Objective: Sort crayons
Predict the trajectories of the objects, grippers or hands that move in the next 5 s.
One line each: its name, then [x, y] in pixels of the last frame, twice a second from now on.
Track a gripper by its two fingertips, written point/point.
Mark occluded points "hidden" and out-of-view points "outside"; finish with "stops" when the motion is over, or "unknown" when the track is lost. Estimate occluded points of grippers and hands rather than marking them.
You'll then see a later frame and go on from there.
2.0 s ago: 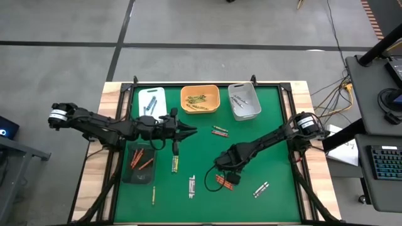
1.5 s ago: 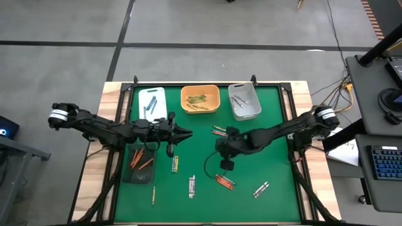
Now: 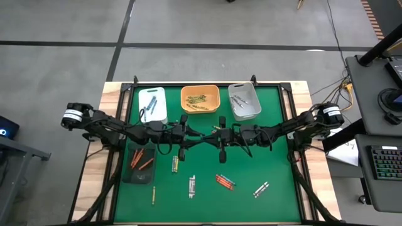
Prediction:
blue crayon: [202, 139] hidden hidden hidden hidden hidden hidden hidden hidden hidden [153, 104]
robot's left gripper: [205, 136]/[204, 140] [204, 137]/[204, 137] [177, 112]/[177, 112] [158, 104]/[158, 104] [153, 102]/[153, 102] [155, 100]/[155, 100] [154, 101]/[156, 102] [157, 99]/[159, 100] [171, 107]/[172, 109] [176, 109]/[177, 111] [178, 111]/[180, 113]
robot's right gripper: [202, 139]/[202, 139] [201, 138]/[201, 136] [204, 130]/[206, 125] [205, 128]/[207, 123] [205, 127]/[207, 122] [206, 126]/[208, 121] [206, 127]/[208, 122] [206, 127]/[208, 122] [204, 135]/[205, 130] [220, 158]/[221, 154] [246, 186]/[247, 182]

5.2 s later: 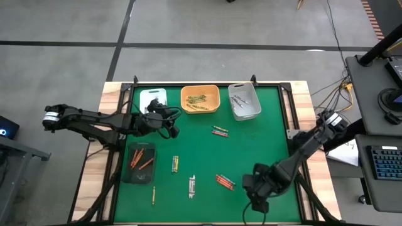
white crayon: hidden hidden hidden hidden hidden [259, 186] hidden hidden hidden hidden [263, 216]
robot's right gripper: [253, 195]/[254, 190] [261, 194]/[261, 190] [261, 191]/[261, 186] [259, 191]/[258, 186] [258, 186]/[257, 182] [269, 198]/[269, 193] [266, 193]/[266, 189] [264, 187]/[263, 182] [261, 186]/[260, 181] [256, 185]/[255, 181] [258, 191]/[258, 186]

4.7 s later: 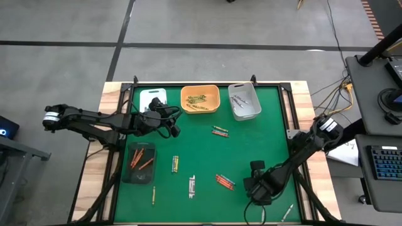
robot's right gripper: [256, 186]/[255, 182] [256, 209]/[258, 205] [263, 220]/[267, 219] [262, 216]/[266, 215] [261, 214]/[265, 213] [261, 213]/[265, 212] [260, 212]/[264, 211] [262, 206]/[266, 205] [264, 222]/[265, 222] [263, 220]/[263, 220] [265, 203]/[265, 203]

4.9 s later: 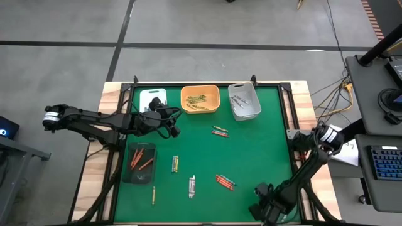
robot's right gripper: [265, 207]/[265, 207] [267, 218]/[267, 217] [267, 222]/[263, 215] [267, 220]/[263, 215] [264, 218]/[261, 214] [262, 214]/[262, 214] [248, 164]/[248, 164] [246, 102]/[246, 102] [247, 95]/[247, 95] [245, 95]/[246, 94] [242, 94]/[244, 93]

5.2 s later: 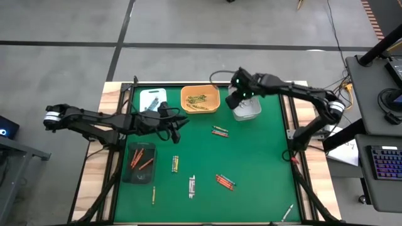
robot's left gripper: [188, 118]/[189, 120] [192, 141]/[192, 142] [186, 152]/[187, 153] [189, 165]/[188, 167] [186, 181]/[185, 182] [188, 184]/[187, 185] stops
robot's right gripper: [233, 97]/[235, 95] [223, 120]/[224, 118] [225, 125]/[226, 123] stops

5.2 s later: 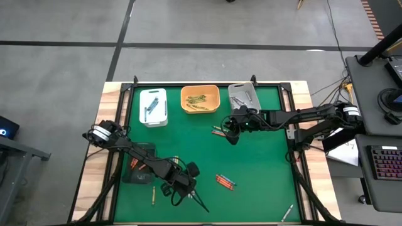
robot's left gripper: [187, 181]/[184, 184] [187, 179]/[183, 182] [187, 168]/[185, 171] [183, 177]/[183, 178] [184, 183]/[186, 184] stops
robot's right gripper: [224, 126]/[225, 124] [224, 126]/[225, 124] [216, 145]/[216, 143] [219, 151]/[219, 149] [228, 159]/[228, 157] [230, 161]/[230, 159] stops

